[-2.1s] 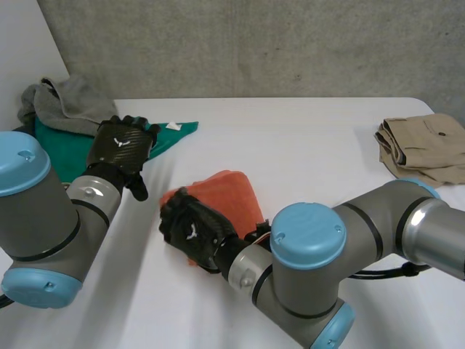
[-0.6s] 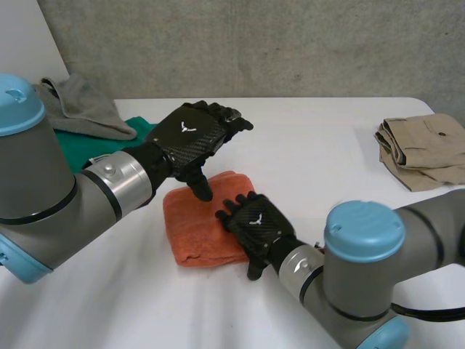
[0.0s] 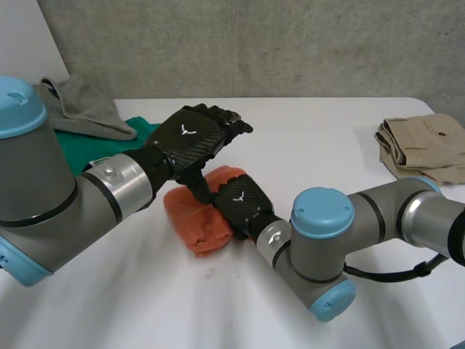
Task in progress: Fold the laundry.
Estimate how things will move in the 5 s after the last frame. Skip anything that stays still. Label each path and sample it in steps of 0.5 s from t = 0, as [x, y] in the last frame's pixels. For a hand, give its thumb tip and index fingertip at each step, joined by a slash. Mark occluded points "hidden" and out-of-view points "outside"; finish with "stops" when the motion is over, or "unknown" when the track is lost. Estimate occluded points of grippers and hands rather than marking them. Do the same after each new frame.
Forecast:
orange towel: [211, 209] [293, 100] [440, 109] [438, 122] [437, 130] stops
gray towel: [73, 109] [73, 109] [73, 109] [73, 109] [73, 109] [73, 109] [73, 109] [73, 109] [73, 110] [93, 111] [141, 113]
left robot hand: [208, 201]/[251, 129] [191, 173]/[232, 96] [197, 168]/[238, 88] [217, 182]/[263, 101] [213, 171]/[256, 88] [109, 133]/[133, 80] [63, 124]/[75, 93] [73, 128]/[83, 99] [76, 131]/[87, 102] [99, 125]/[110, 96] [149, 105]/[161, 78]
right robot hand: [236, 236]/[215, 207] [317, 109]/[299, 86] [464, 111]/[456, 89] outside outside [315, 212]/[282, 152] [325, 225]/[294, 165] [340, 229]/[312, 169] [354, 224]/[329, 163] [364, 221]/[341, 159] [367, 222]/[344, 160]

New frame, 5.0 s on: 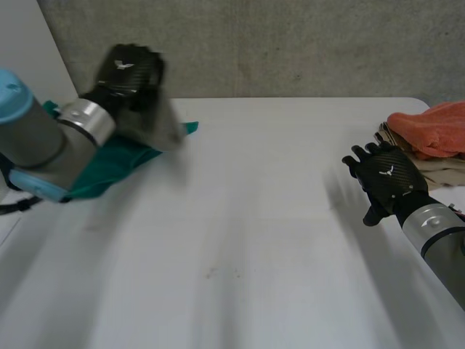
gray towel: [141, 113] [210, 172] [278, 230] [285, 232] [269, 208] [278, 208] [295, 214] [281, 191] [258, 173] [232, 164] [206, 154]
left robot hand: [149, 105]/[161, 78] [169, 180]/[185, 140] [190, 255]/[210, 202] [189, 249]/[201, 215] [151, 197]/[158, 174] [155, 164]/[165, 140] [171, 136]/[183, 108] [163, 86]/[178, 59] [161, 64]/[177, 36] [167, 65]/[184, 33] [173, 65]/[191, 31]
right robot hand: [367, 222]/[344, 160] [336, 236]/[303, 177] [306, 250]/[262, 195] [314, 238]/[276, 199] [386, 203]/[368, 178] [383, 189]/[360, 154] [362, 182]/[327, 128] [352, 107]/[328, 62] [324, 99]/[307, 57] [282, 147]/[266, 98] [240, 196]/[225, 140]

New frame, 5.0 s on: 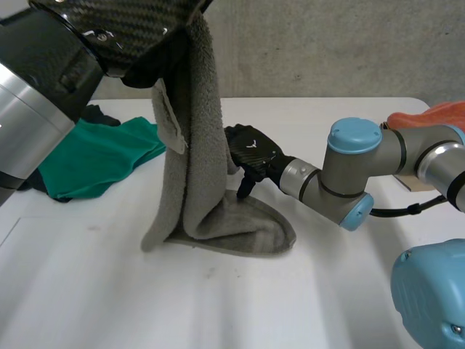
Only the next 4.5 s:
gray towel: [206, 154] [198, 157] [202, 165] [214, 175] [226, 185] [238, 186] [256, 172] [264, 156] [262, 164] [260, 171]
left robot hand: [173, 65]/[191, 31] [151, 47]/[169, 14] [145, 62]/[163, 30] [149, 99]/[168, 67] [154, 136]/[172, 105] [144, 151]/[160, 121] [135, 139]/[146, 114] [145, 128]/[155, 107] [144, 162]/[155, 141] [143, 196]/[155, 175]
right robot hand: [240, 196]/[225, 140] [235, 165]/[221, 132] [251, 165]/[235, 135] [279, 184]/[260, 145] [308, 204]/[286, 154] [333, 209]/[314, 170] [364, 144]/[351, 124] [373, 119]/[360, 98] [373, 164]/[363, 144] [374, 210]/[367, 190]

